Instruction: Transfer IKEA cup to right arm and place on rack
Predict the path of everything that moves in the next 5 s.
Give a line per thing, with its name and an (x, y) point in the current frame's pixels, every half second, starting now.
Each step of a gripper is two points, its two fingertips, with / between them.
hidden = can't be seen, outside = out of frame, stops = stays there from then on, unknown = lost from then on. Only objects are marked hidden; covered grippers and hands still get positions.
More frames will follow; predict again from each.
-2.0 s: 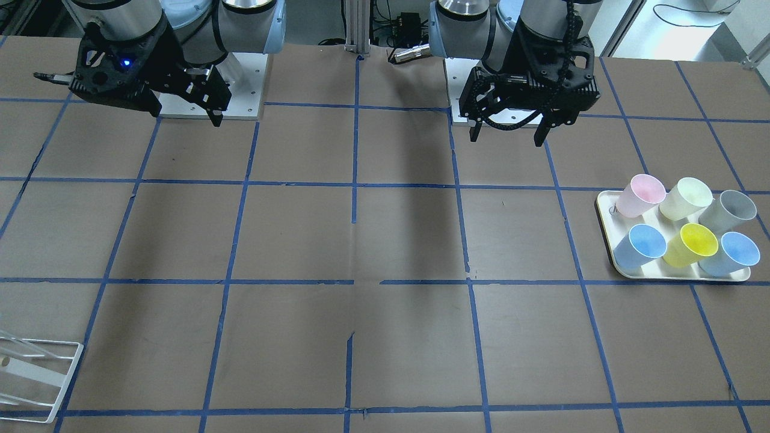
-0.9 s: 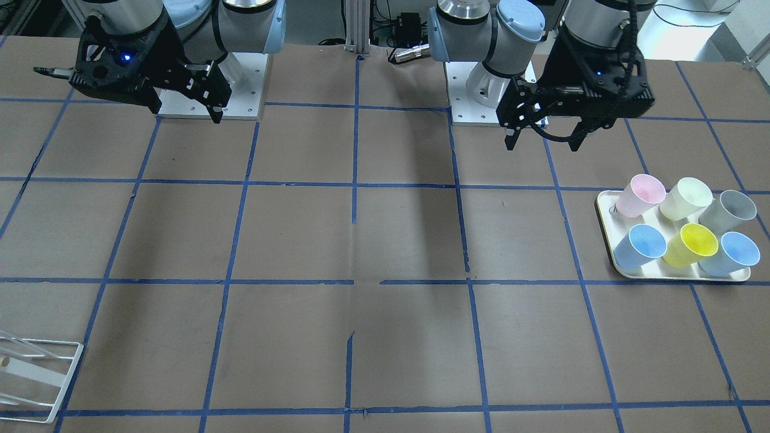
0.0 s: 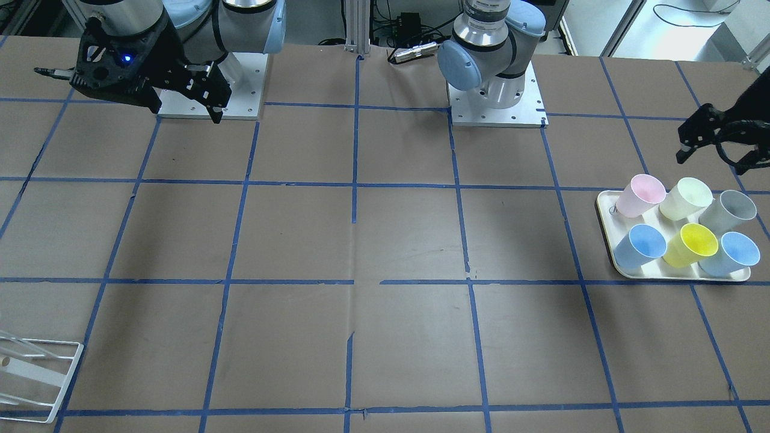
grey plastic cup: (727, 212) (727, 212) (727, 212) (727, 212) (727, 212) (729, 211) (733, 208) (737, 206) (754, 179) (701, 141) (649, 103)
robot's left gripper: (731, 172)/(678, 161) outside/(728, 184) outside/(753, 207) outside/(741, 214) (769, 220)/(732, 211) (761, 222)/(726, 212) (744, 221)/(736, 219) (753, 214)/(751, 213) outside (743, 155)/(742, 155) (673, 116)/(672, 115)
robot's right gripper: (216, 117)/(160, 108) (226, 121)/(171, 113) (255, 127)/(204, 124) (291, 132)/(247, 139) (298, 120)/(271, 138) (312, 100)/(296, 133) (318, 78)/(312, 123) (317, 67)/(319, 118) stops

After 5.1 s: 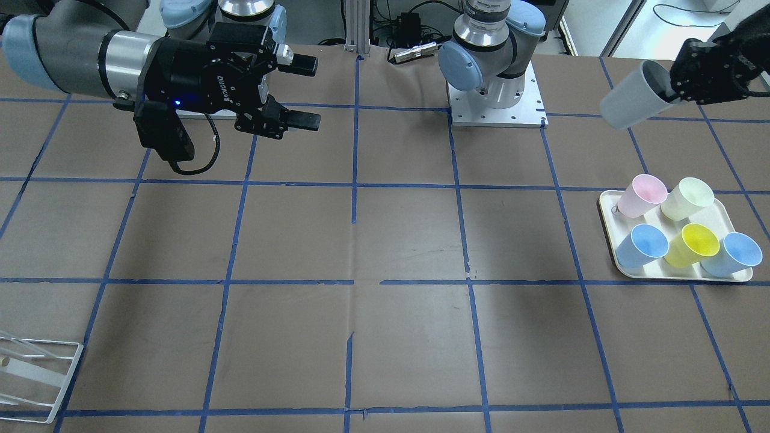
grey plastic cup: (638, 95) (524, 81) (472, 83) (424, 71) (390, 60) (375, 52) (365, 46) (360, 42) (360, 41) (360, 41) (353, 40)
robot's left gripper: (650, 108)/(649, 107) (534, 96)/(533, 95) (478, 106)/(478, 104) (424, 93)/(424, 91) (391, 82)/(391, 81) (378, 76)/(378, 74) (364, 66)/(364, 64) (361, 65)/(362, 63) (361, 65)/(361, 63) (361, 66)/(361, 60) (369, 85)/(371, 34)
robot's right gripper: (318, 67)/(321, 118) (316, 67)/(319, 118) (315, 69)/(322, 117) (318, 70)/(326, 117) (325, 67)/(332, 110) (336, 55)/(341, 98) (346, 36)/(349, 80) (348, 27)/(352, 72) (354, 32)/(356, 67) stops

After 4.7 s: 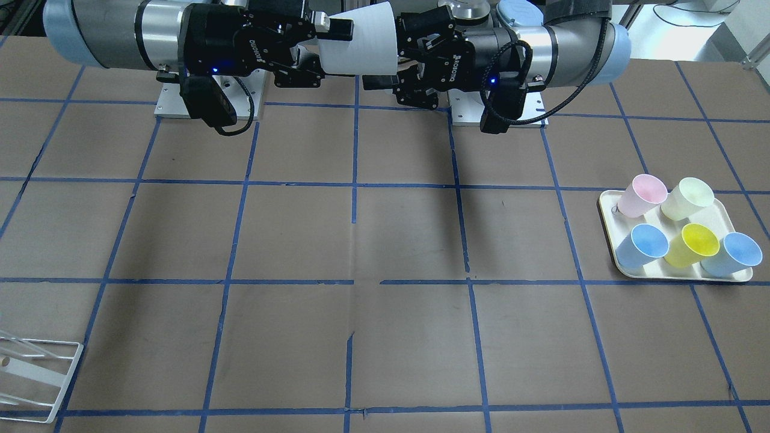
grey plastic cup: (360, 41) (349, 40) (324, 48) (288, 77) (224, 115) (160, 156) (93, 206) (25, 256) (12, 283) (4, 307) (4, 318)
robot's left gripper: (362, 76)/(363, 49) (372, 85)/(375, 29) (407, 89)/(404, 45) (463, 99)/(438, 69) (515, 129)/(471, 115) (515, 154)/(463, 151) (527, 158)/(473, 160) (537, 150)/(482, 153) (538, 154)/(481, 151) stops
robot's right gripper: (355, 32)/(356, 65) (347, 29)/(351, 63) (314, 39)/(325, 73) (288, 73)/(297, 101) (248, 129)/(231, 139) (170, 146)/(133, 148) (96, 183)/(45, 188) (35, 248)/outside outside outside (1, 311)/outside

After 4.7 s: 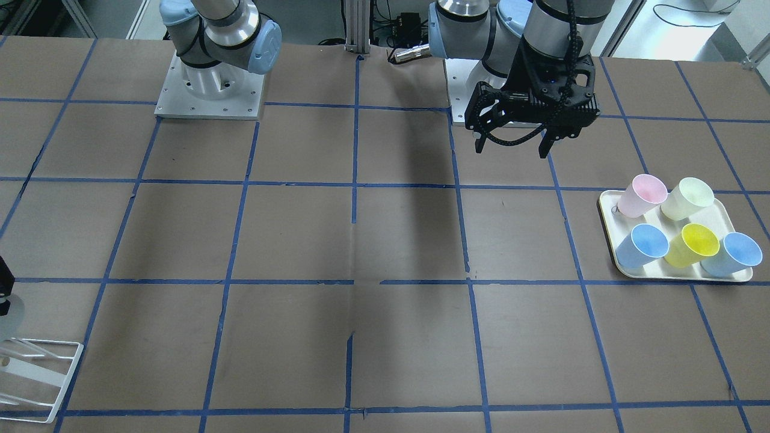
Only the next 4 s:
grey plastic cup: (1, 315) (5, 319) (9, 323) (13, 325) (17, 326) stops
robot's right gripper: outside (4, 312)/outside (8, 315)/outside (21, 318)/outside (20, 315)/outside (25, 264)/outside (89, 188)/(25, 191) (173, 139)/(110, 142) (208, 119)/(148, 120)

